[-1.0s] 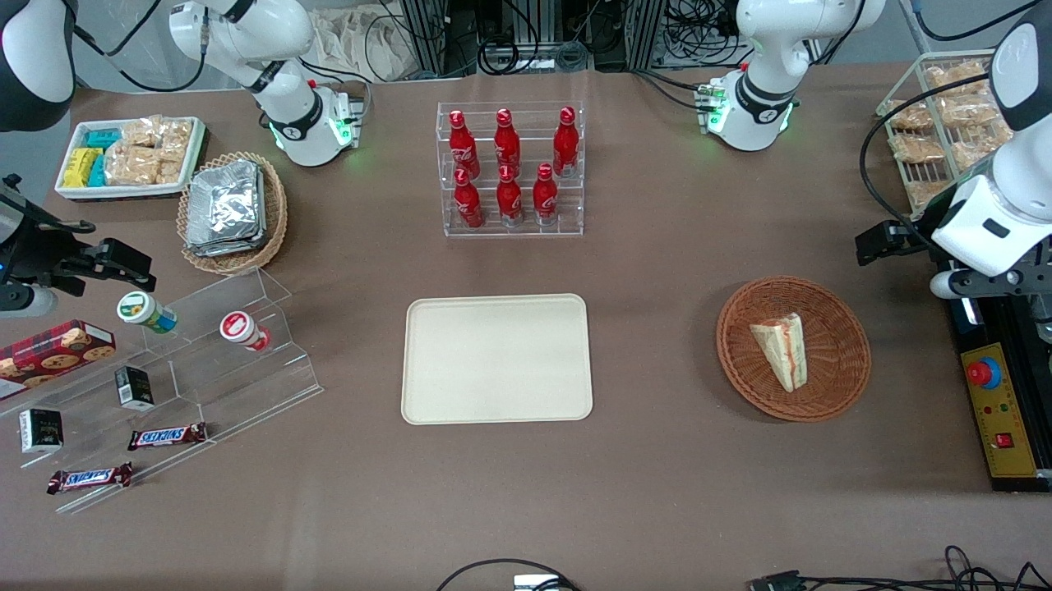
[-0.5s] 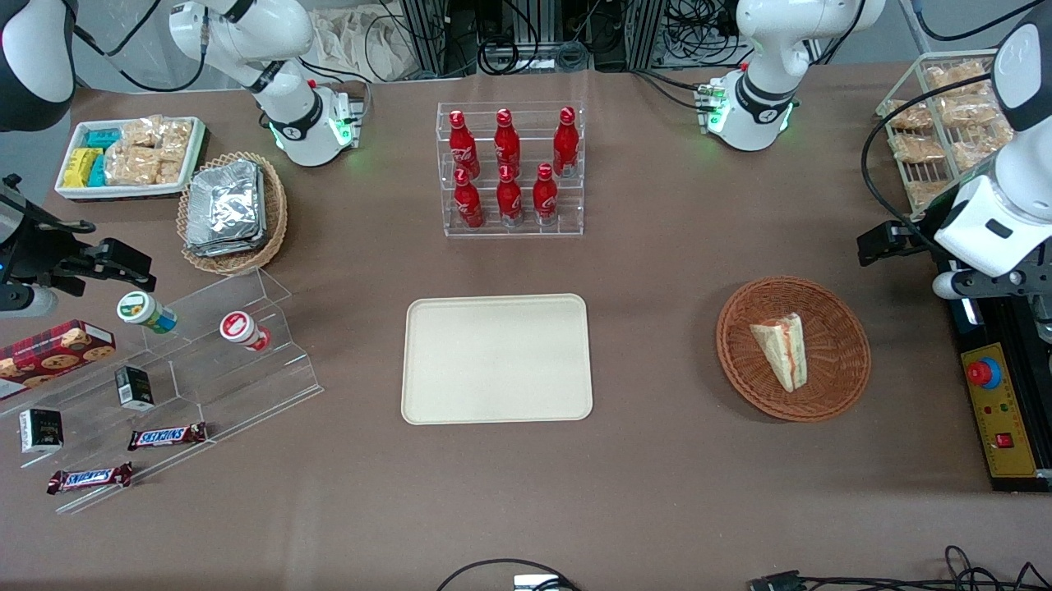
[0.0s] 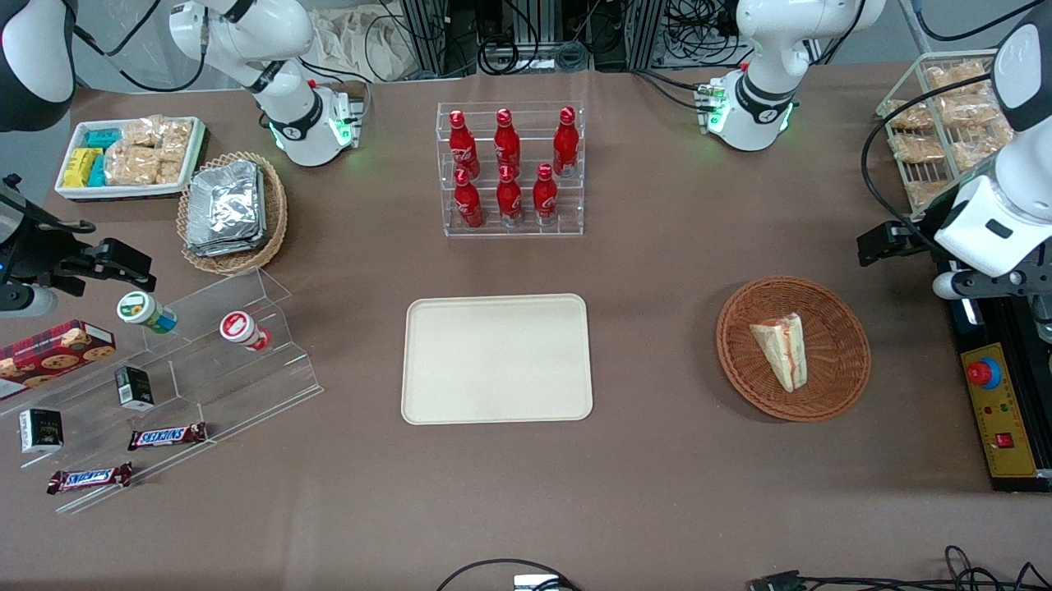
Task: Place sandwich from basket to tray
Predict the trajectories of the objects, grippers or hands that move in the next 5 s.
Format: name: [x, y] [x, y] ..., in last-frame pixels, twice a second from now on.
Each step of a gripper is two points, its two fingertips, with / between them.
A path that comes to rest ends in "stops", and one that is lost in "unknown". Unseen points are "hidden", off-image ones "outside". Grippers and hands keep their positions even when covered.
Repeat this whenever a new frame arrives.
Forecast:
wrapped triangular sandwich: [782, 350] [782, 350] [782, 350] [782, 350] [769, 351] [755, 352] [723, 355] [645, 359] [574, 357] stops
gripper: [863, 260]/[929, 255] [873, 283]/[935, 276] [822, 348]/[869, 335] [780, 369]/[818, 351] [754, 359]/[788, 344] [755, 349]/[771, 343] [716, 354]/[727, 354] [629, 352]/[639, 354] [560, 347]/[569, 348] [564, 355]/[578, 357] [574, 359]/[620, 362]

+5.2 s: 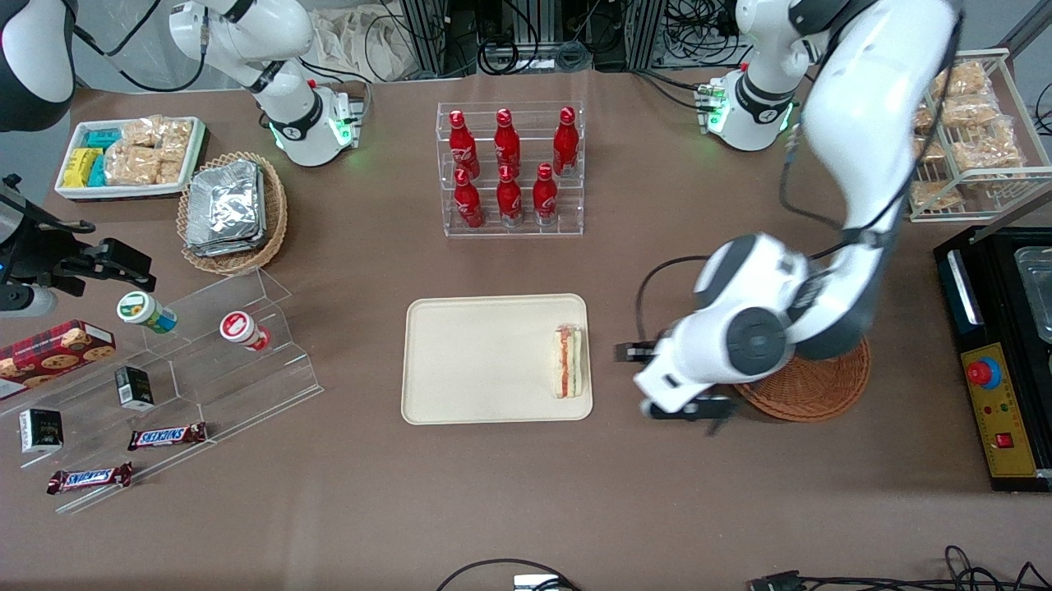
gripper: [633, 354]/[684, 353] [797, 297]/[860, 290] [834, 247]/[903, 240] [827, 241]/[895, 235] [837, 237]/[906, 231] [849, 240]/[918, 236] [840, 253]/[906, 250] stops

